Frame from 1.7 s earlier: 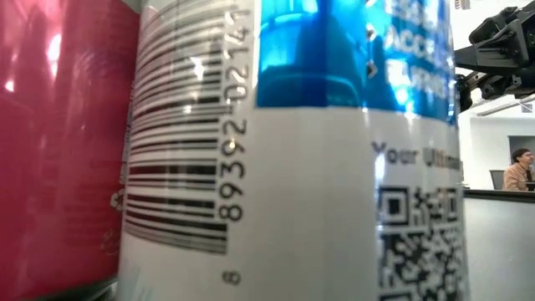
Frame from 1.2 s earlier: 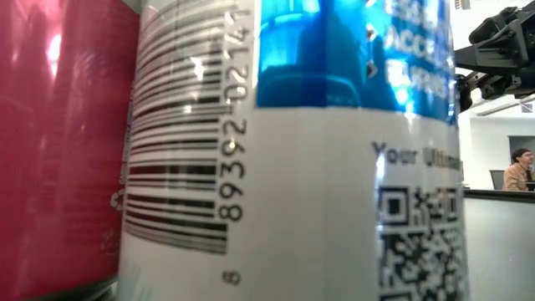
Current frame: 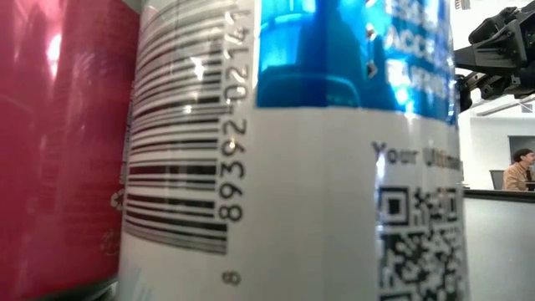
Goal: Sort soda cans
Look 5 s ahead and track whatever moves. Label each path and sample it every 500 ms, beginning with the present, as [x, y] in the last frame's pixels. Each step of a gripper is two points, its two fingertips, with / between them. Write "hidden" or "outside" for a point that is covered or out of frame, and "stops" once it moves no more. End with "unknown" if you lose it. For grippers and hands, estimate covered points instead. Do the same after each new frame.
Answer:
robot's right gripper: [437, 62]/[409, 91] [437, 60]/[409, 93] [420, 49]/[404, 73] [401, 80]/[400, 99] [377, 117]/[386, 127] [358, 131]/[370, 138] [373, 137]/[384, 144] [383, 151]/[388, 157] [375, 147]/[380, 156] [374, 171]/[377, 175] [372, 178]/[373, 179]

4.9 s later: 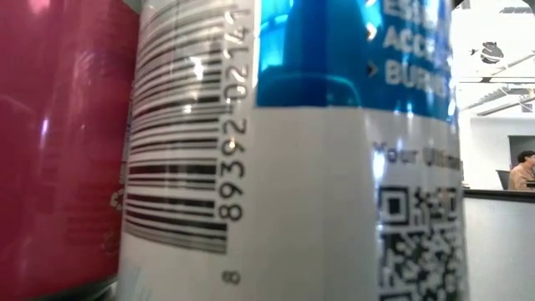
clear plastic bin: hidden hidden hidden [460, 145] [485, 140] [493, 135] [497, 135] [495, 136] [493, 141] stops
robot's right gripper: [372, 178]/[374, 179] [370, 178]/[370, 178] [335, 143]/[335, 143] [352, 135]/[352, 135] [377, 166]/[377, 166] [383, 167]/[383, 167] [383, 167]/[384, 167] [381, 167]/[382, 167] [370, 165]/[388, 168] [354, 119]/[373, 125] [366, 54]/[378, 64]

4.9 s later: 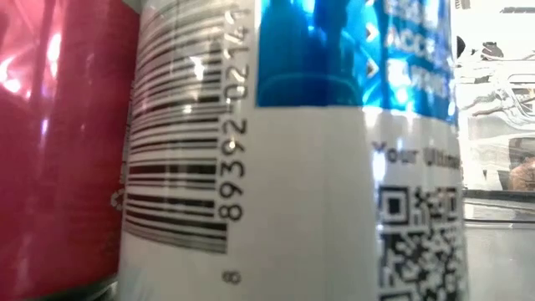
robot's left gripper: [140, 72]/[110, 40] [140, 72]/[110, 40] [140, 72]/[110, 40] [140, 72]/[110, 39] [141, 77]/[119, 34] [143, 83]/[129, 38] [139, 81]/[128, 30] [164, 49]/outside [216, 42]/outside [127, 76]/[153, 45] outside/[36, 21]
robot's right gripper: [359, 70]/[373, 80] [400, 1]/[405, 18] outside outside outside outside/[363, 1] outside/[360, 4] outside/[363, 8] [386, 23]/[386, 32] stops

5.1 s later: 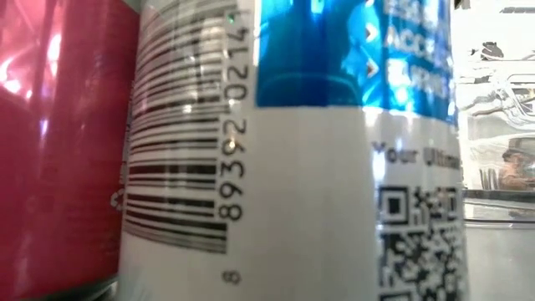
robot's left gripper: outside/[18, 23] outside outside outside outside [73, 138]/[74, 138] [142, 128]/[143, 127] [179, 125]/[180, 124] [224, 152]/[225, 151] [221, 155]/[229, 153] [207, 157]/[223, 155]
robot's right gripper: [385, 23]/[386, 32] [385, 23]/[387, 32] [385, 22]/[386, 32] [385, 22]/[386, 32] [385, 23]/[386, 32] [385, 23]/[386, 32] [387, 24]/[389, 34] [423, 35]/[420, 40] [473, 25]/[463, 39] stops

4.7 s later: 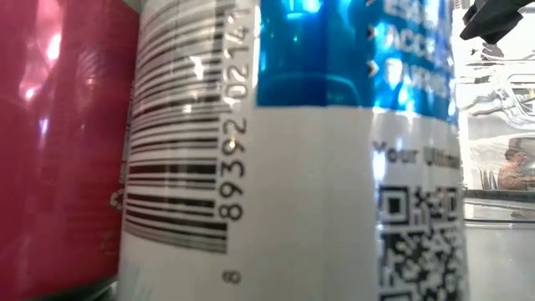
robot's left gripper: [210, 156]/[220, 155] [208, 154]/[224, 152] [217, 102]/[231, 97] [153, 69]/[163, 68] [129, 86]/[136, 85] [125, 125]/[132, 124] [131, 126]/[139, 124] [148, 124]/[166, 115] [153, 149]/[174, 143] [160, 155]/[161, 154] [161, 143]/[161, 143]
robot's right gripper: [475, 24]/[463, 37] [475, 24]/[463, 37] [477, 18]/[465, 33] [426, 9]/[423, 23] [379, 40]/[383, 51] [359, 49]/[364, 61] [355, 53]/[361, 64] [358, 52]/[363, 64] [359, 51]/[364, 64] [362, 55]/[367, 67] [395, 77]/[397, 86]

